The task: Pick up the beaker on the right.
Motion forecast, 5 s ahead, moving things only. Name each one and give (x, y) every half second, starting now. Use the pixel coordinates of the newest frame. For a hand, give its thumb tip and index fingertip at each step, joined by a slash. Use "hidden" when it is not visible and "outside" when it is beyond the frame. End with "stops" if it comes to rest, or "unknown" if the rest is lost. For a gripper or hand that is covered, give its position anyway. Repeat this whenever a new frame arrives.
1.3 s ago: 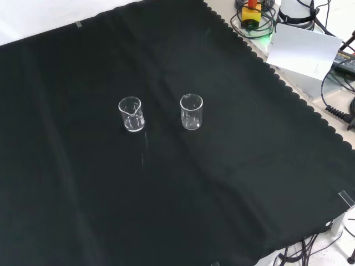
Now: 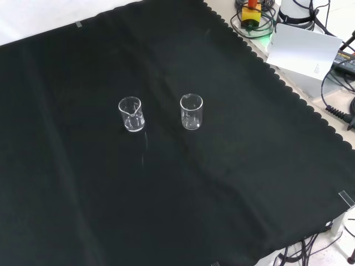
white and black robot hand: outside outside outside (151, 45)/(113, 38) (150, 64)/(108, 58) (147, 81)/(103, 77) (144, 85)/(102, 85) (144, 89)/(104, 92) (146, 96)/(106, 100) (147, 103)/(106, 108) (146, 105)/(105, 110)

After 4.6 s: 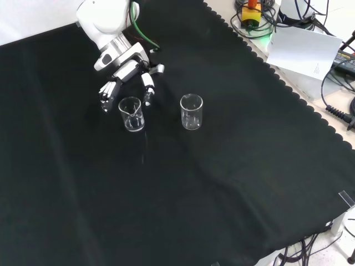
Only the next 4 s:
clear glass beaker: (131, 114) (131, 114) (131, 114) (131, 114) (131, 114) (130, 110) (131, 104) (131, 78) (159, 66)
white and black robot hand: (147, 104)/(106, 110) (146, 105)/(105, 110) (149, 109)/(109, 115) (149, 112)/(110, 118) (147, 113)/(111, 119) (146, 111)/(114, 116) (146, 106)/(118, 110) (148, 83)/(115, 81) (176, 71)/(142, 69)

